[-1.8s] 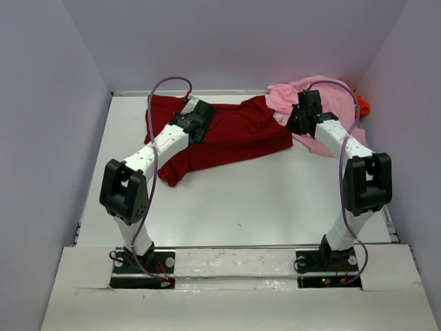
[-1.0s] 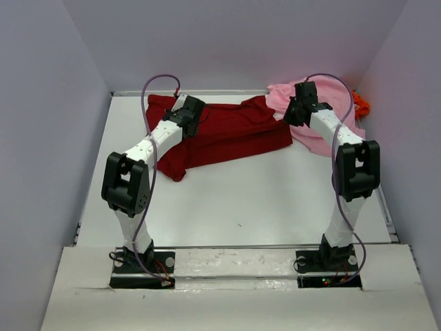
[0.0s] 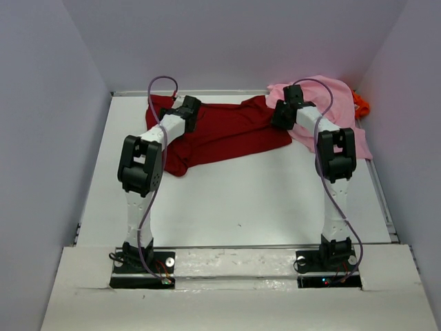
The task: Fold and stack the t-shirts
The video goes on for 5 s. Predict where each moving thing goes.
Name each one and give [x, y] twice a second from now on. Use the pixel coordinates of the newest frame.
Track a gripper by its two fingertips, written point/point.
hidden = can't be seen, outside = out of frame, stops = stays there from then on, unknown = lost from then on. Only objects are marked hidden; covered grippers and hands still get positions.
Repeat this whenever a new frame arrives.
dark red t-shirt: [213, 133] [213, 133] [213, 133] [213, 133] [213, 133] [213, 133] [213, 136] [214, 138] [215, 138] [215, 139] [216, 146]
robot's left gripper: [154, 133]/[167, 136] [164, 124]/[185, 127] [166, 133]/[189, 137] [166, 133]/[190, 135] [169, 133]/[193, 136] [168, 138]/[192, 141] [171, 141]/[194, 146] [174, 141]/[196, 146] [176, 121]/[196, 122] [174, 131]/[192, 131] [170, 146]/[189, 145]
robot's right gripper: [273, 124]/[282, 127] [274, 113]/[288, 117] [276, 137]/[289, 140] [280, 140]/[294, 144] [279, 143]/[291, 146] [281, 141]/[281, 141] [287, 157]/[287, 157] [280, 142]/[293, 146] [262, 124]/[273, 127] [253, 124]/[264, 127] [259, 135]/[270, 138]

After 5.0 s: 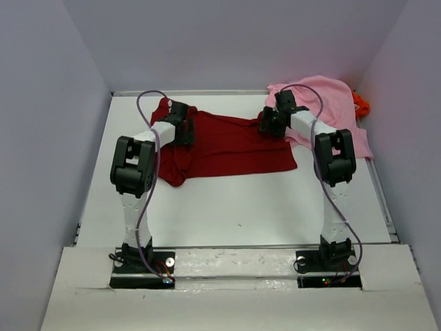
dark red t-shirt: [216, 145] [218, 159] stops
robot's left gripper: [170, 144]/[189, 143] [171, 159]/[191, 158] [162, 142]/[184, 139] [167, 157]/[192, 157] [177, 185]/[201, 189] [177, 196]/[199, 202] [178, 190]/[196, 198] [185, 192]/[189, 194] [186, 191]/[186, 191] [173, 165]/[173, 165] [161, 158]/[161, 158]
robot's right gripper: [258, 133]/[269, 136] [267, 147]/[278, 150] [260, 143]/[272, 144] [254, 142]/[266, 143] stops

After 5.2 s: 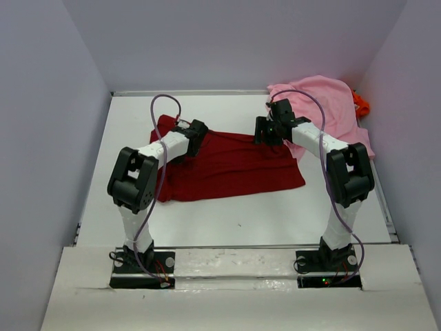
robot's left gripper: [160, 160]/[160, 160] [144, 163]/[148, 164] [144, 147]/[161, 146] [163, 169]/[179, 173] [159, 168]/[173, 172] [158, 159]/[172, 163] [161, 164]/[174, 170] [168, 170]/[171, 171] [169, 171]/[169, 171] [172, 147]/[172, 147] [167, 148]/[173, 149]

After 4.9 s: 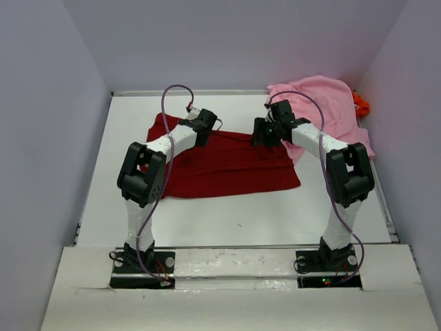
robot's left gripper: [171, 145]/[172, 145] [165, 140]/[177, 141] [174, 135]/[187, 136] [177, 135]/[190, 136] [176, 135]/[189, 136] [175, 135]/[188, 136] [175, 135]/[188, 135] [174, 137]/[187, 137] [174, 141]/[187, 142] [169, 124]/[179, 124] [161, 124]/[170, 124]
robot's right gripper: [250, 145]/[261, 146] [252, 132]/[264, 132] [265, 123]/[276, 125] [268, 122]/[279, 124] [266, 122]/[272, 123] [265, 123]/[272, 125] [270, 128]/[270, 128] [271, 127]/[271, 127] [277, 113]/[277, 113] stops

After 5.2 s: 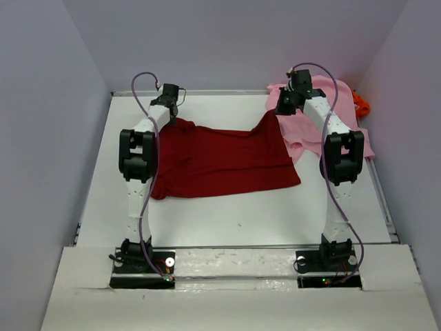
robot's left gripper: [156, 125]/[165, 124] [150, 119]/[161, 118] [157, 120]/[157, 120] [158, 118]/[158, 118] [157, 114]/[157, 114] [158, 114]/[158, 114] [158, 113]/[158, 113] [156, 102]/[156, 102] [157, 97]/[157, 97] [147, 90]/[147, 90] [160, 117]/[160, 117]
robot's right gripper: [274, 113]/[274, 113] [273, 116]/[273, 116] [272, 116]/[272, 116] [272, 116]/[272, 116] [272, 116]/[272, 116] [272, 116]/[272, 116] [272, 118]/[272, 118] [271, 118]/[271, 118] [272, 107]/[272, 107] [278, 113]/[278, 113] [278, 127]/[278, 127]

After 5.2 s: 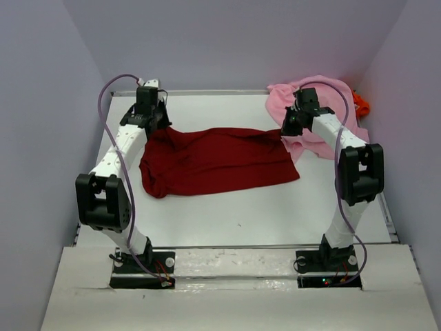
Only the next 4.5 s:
robot's left gripper: [165, 122]/[165, 122] [153, 128]/[153, 128] [156, 144]/[156, 144] [152, 161]/[152, 161] [138, 159]/[158, 154] [161, 135]/[182, 131] [174, 151]/[193, 148] [173, 158]/[192, 155] [173, 153]/[192, 150] [173, 153]/[192, 150]
robot's right gripper: [279, 134]/[279, 134] [285, 140]/[285, 140] [288, 151]/[288, 151] [291, 156]/[291, 156] [285, 149]/[299, 154] [273, 130]/[287, 133] [266, 142]/[279, 144] [270, 148]/[273, 149] [272, 145]/[272, 145] [272, 139]/[272, 139]

